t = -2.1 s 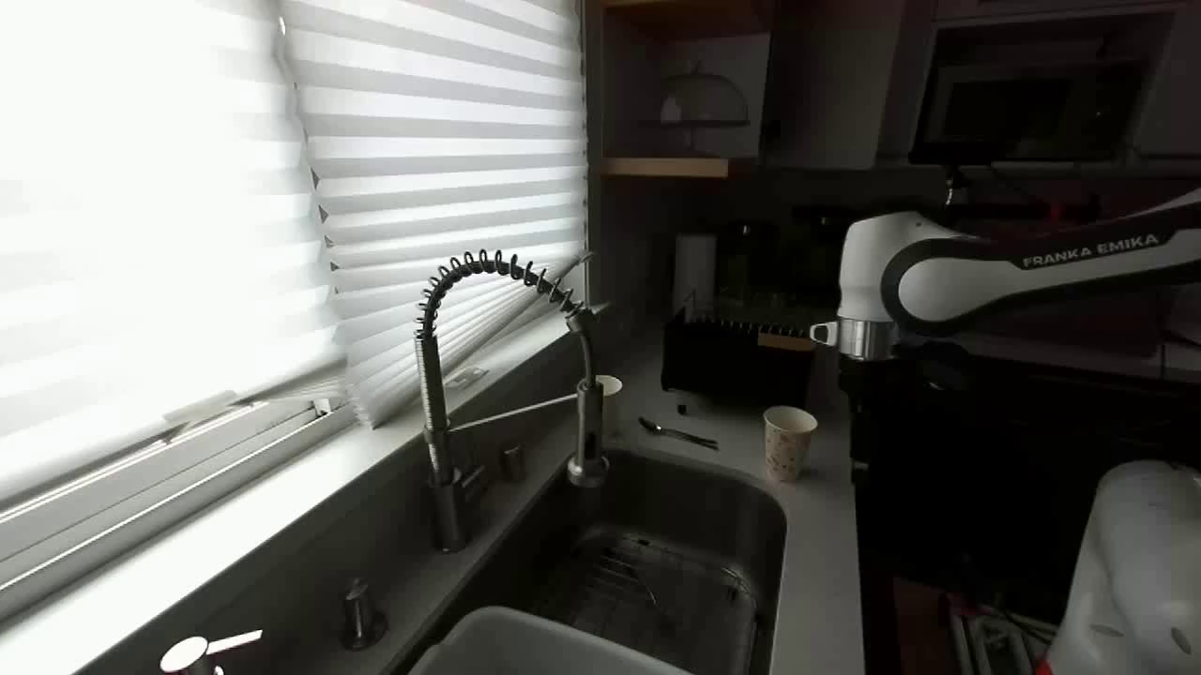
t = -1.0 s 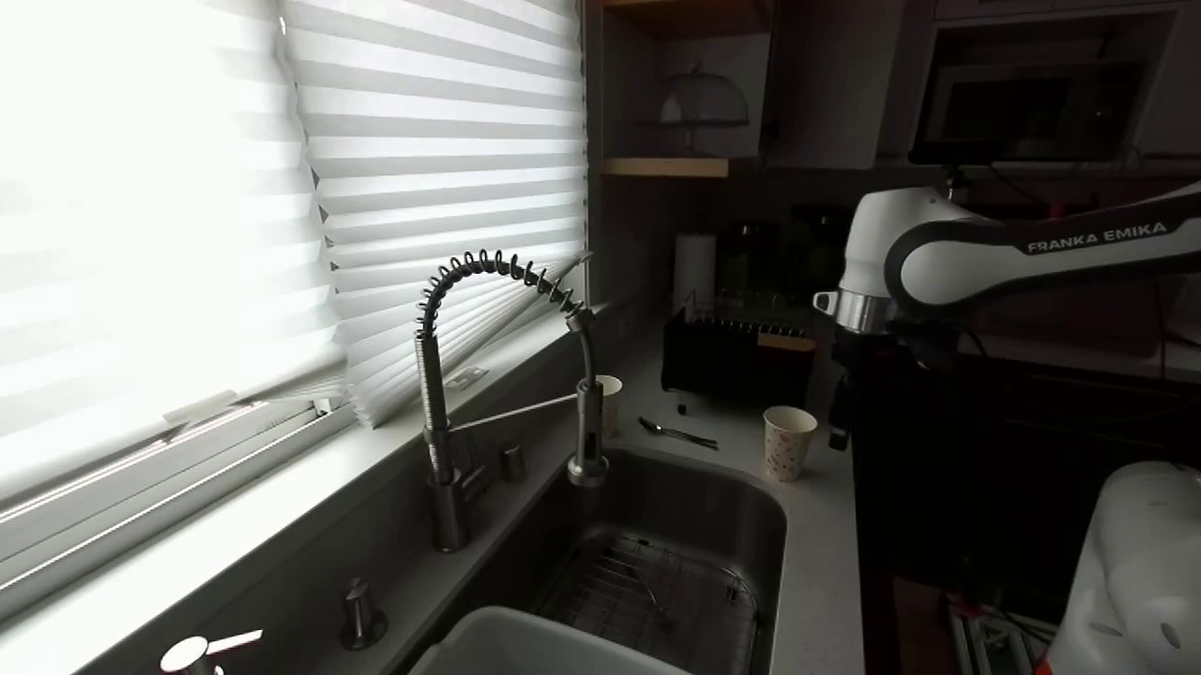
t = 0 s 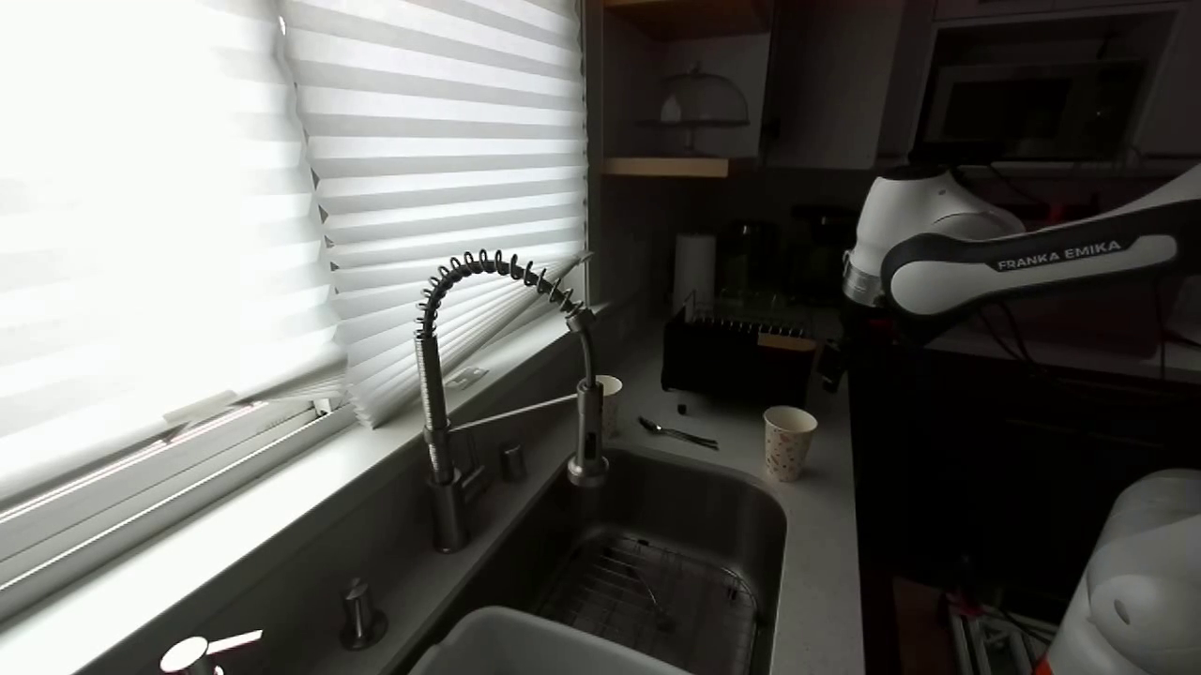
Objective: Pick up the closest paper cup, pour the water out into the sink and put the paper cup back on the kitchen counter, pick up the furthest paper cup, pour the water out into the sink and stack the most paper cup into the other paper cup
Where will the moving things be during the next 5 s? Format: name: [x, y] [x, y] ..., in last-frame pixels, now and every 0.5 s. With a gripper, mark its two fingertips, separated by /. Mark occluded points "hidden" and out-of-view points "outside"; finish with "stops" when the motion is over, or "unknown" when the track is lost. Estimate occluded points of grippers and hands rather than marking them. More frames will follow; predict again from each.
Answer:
patterned paper cup: [788, 443] [788, 443] [788, 443] [788, 443] [788, 443] [788, 443] [788, 443] [798, 443] [792, 435] [751, 403] [700, 379]
gripper: [864, 368]/[830, 390] [861, 374]/[829, 395] [855, 382]/[824, 402] [849, 391]/[818, 410] [847, 396]/[815, 414] [843, 401]/[808, 415] [834, 414]/[807, 423] [821, 424]/[816, 426] [809, 416]/[807, 417] [767, 384]/[766, 385] [716, 361]/[715, 362]

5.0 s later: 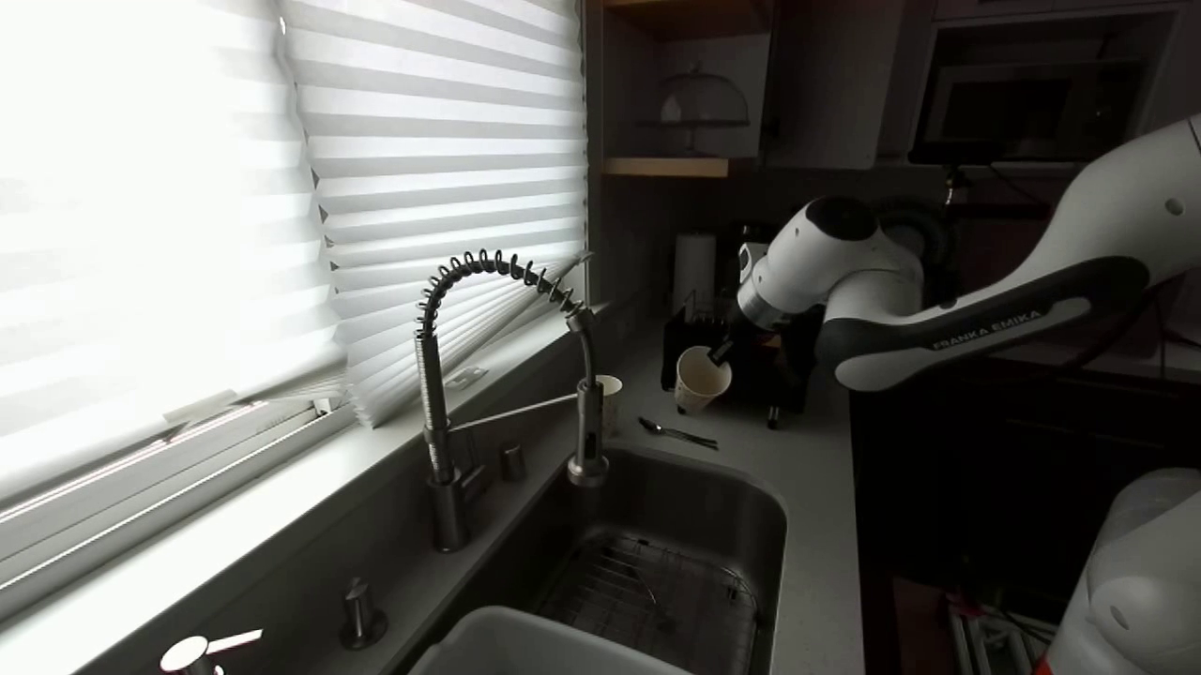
patterned paper cup: [700, 379] [694, 370] [692, 354] [685, 335] [679, 328] [679, 328] [673, 319] [667, 308] [670, 308] [681, 310] [709, 339]
gripper: [716, 361]/[715, 362] [710, 354]/[708, 356] [710, 341]/[708, 342] [707, 321]/[706, 322] [705, 314]/[703, 315] [704, 315]/[703, 317] [698, 307]/[696, 308] [693, 297]/[692, 298] [697, 299]/[695, 300] [707, 301]/[705, 302] [730, 329]/[728, 330]

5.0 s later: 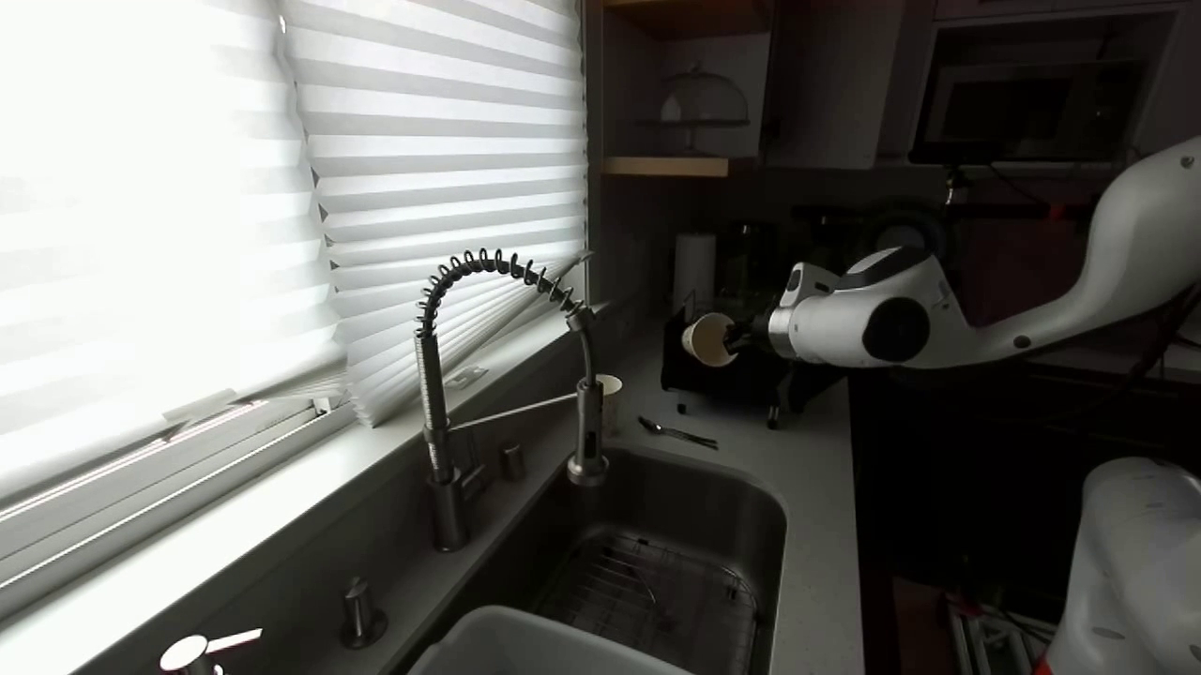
patterned paper cup: [709, 339] [745, 366] [772, 394] [778, 407] [773, 418] [768, 428] stops
gripper: [730, 329]/[728, 330] [761, 353]/[760, 354] [789, 377]/[787, 378] [798, 387]/[796, 388] [795, 400]/[793, 401] [788, 413]/[784, 413] [793, 394]/[767, 399] [776, 338]/[739, 345] [767, 327]/[730, 333] [710, 336]/[673, 333] [666, 355]/[629, 350]

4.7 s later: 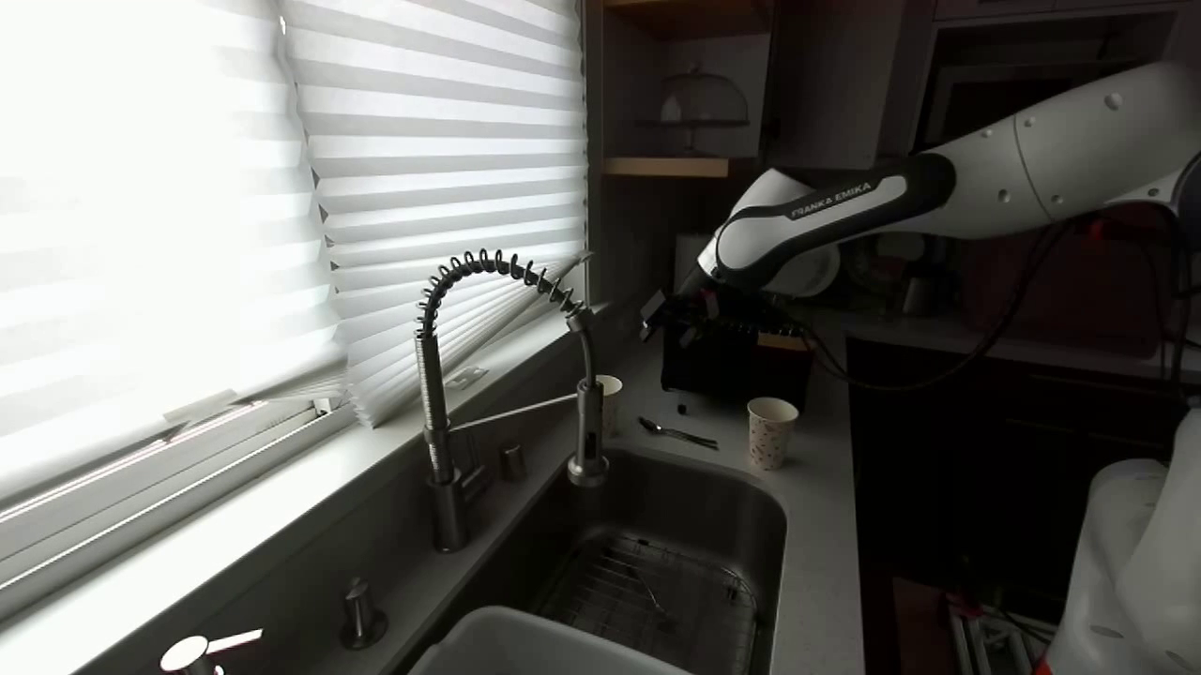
patterned paper cup: [600, 407] [600, 407] [600, 407] [600, 407] [600, 407] [601, 407] [602, 407] [589, 393] [599, 394] [637, 409] [657, 412]
gripper: [681, 346]/[644, 341] [657, 360]/[621, 356] [651, 368]/[616, 367] [646, 376]/[611, 375] [643, 382]/[608, 381] [629, 389]/[613, 389] [619, 390]/[618, 390] [600, 372]/[598, 372] [609, 371]/[608, 372] [653, 383]/[652, 384] [665, 386]/[664, 387]

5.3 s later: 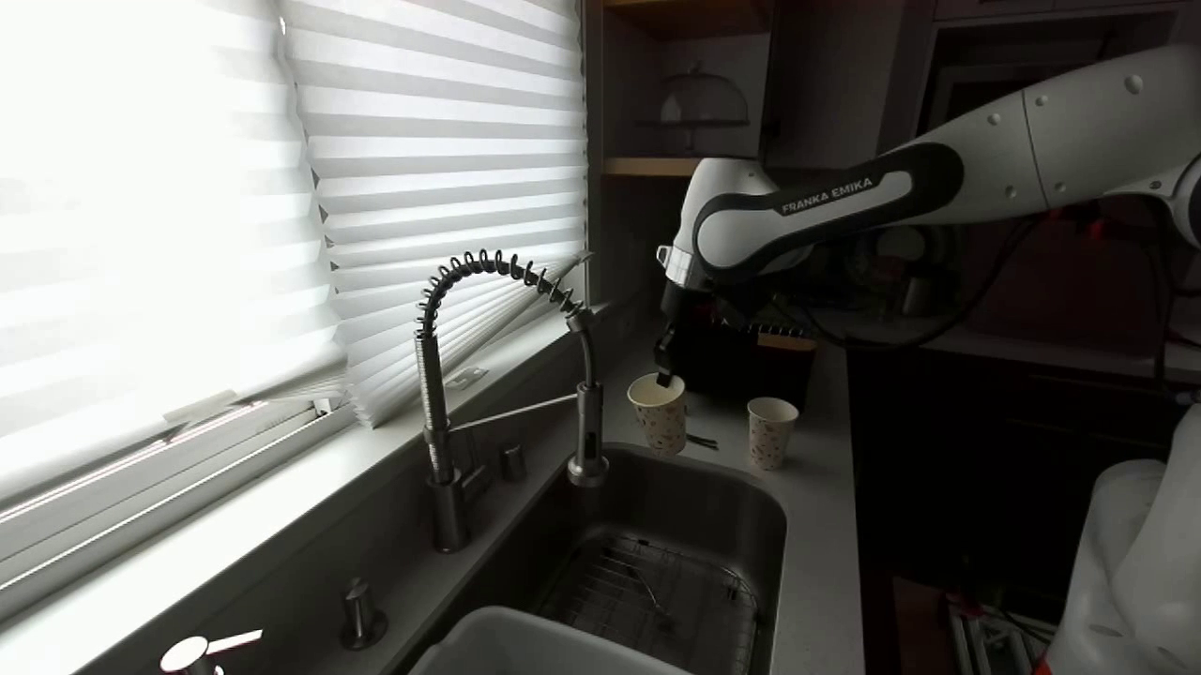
patterned paper cup: [659, 411] [654, 398] [642, 375] [634, 345] [629, 319] [622, 302] [613, 290] [612, 290] [624, 318] [639, 352] [653, 370]
gripper: [665, 384]/[664, 385] [654, 372]/[654, 374] [638, 353]/[638, 355] [628, 321]/[628, 323] [628, 291]/[628, 293] [625, 275]/[625, 277] [615, 265]/[615, 268] [615, 268]/[615, 270] [629, 287]/[629, 289] [642, 329]/[642, 331] [656, 354]/[656, 355]

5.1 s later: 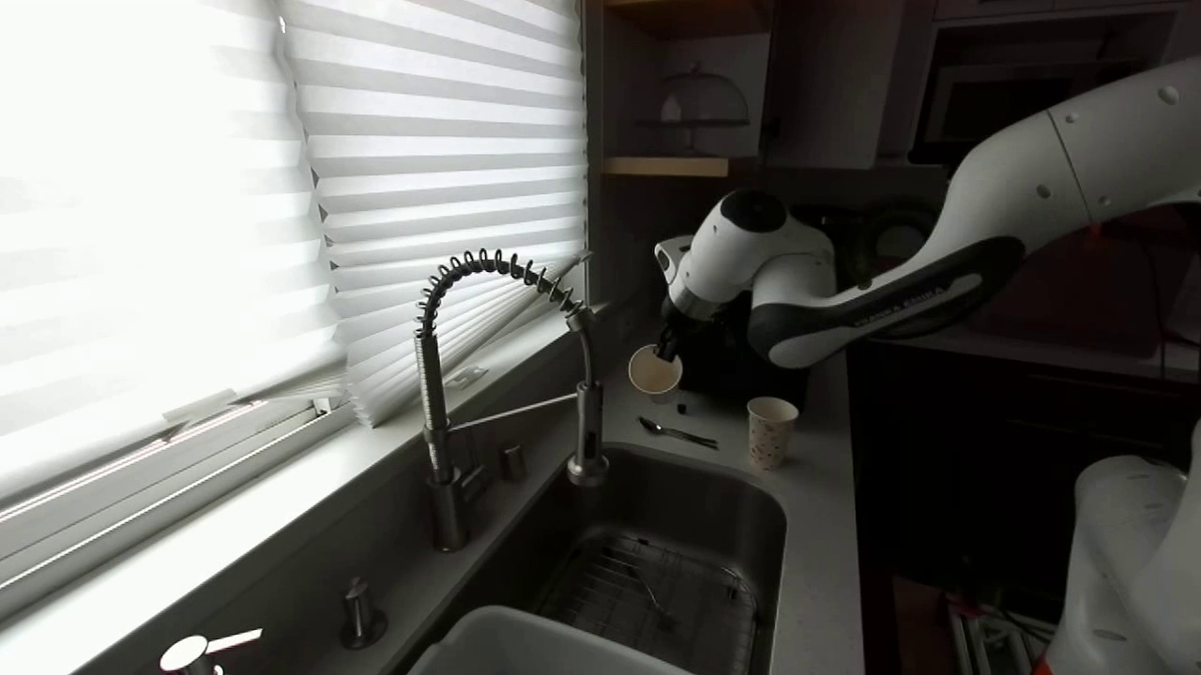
patterned paper cup: [655, 371] [677, 345] [702, 345] [733, 347] [764, 349] [779, 362] [783, 371] [777, 377] [774, 391] [773, 409] [771, 427]
gripper: [659, 352]/[658, 353] [684, 315]/[683, 317] [711, 317]/[710, 318] [748, 318]/[747, 319] [772, 324]/[771, 325] [787, 339]/[786, 340] [793, 348]/[792, 349] [790, 354]/[789, 354] [783, 359]/[782, 359] [788, 358]/[772, 361] [792, 343]/[763, 348]

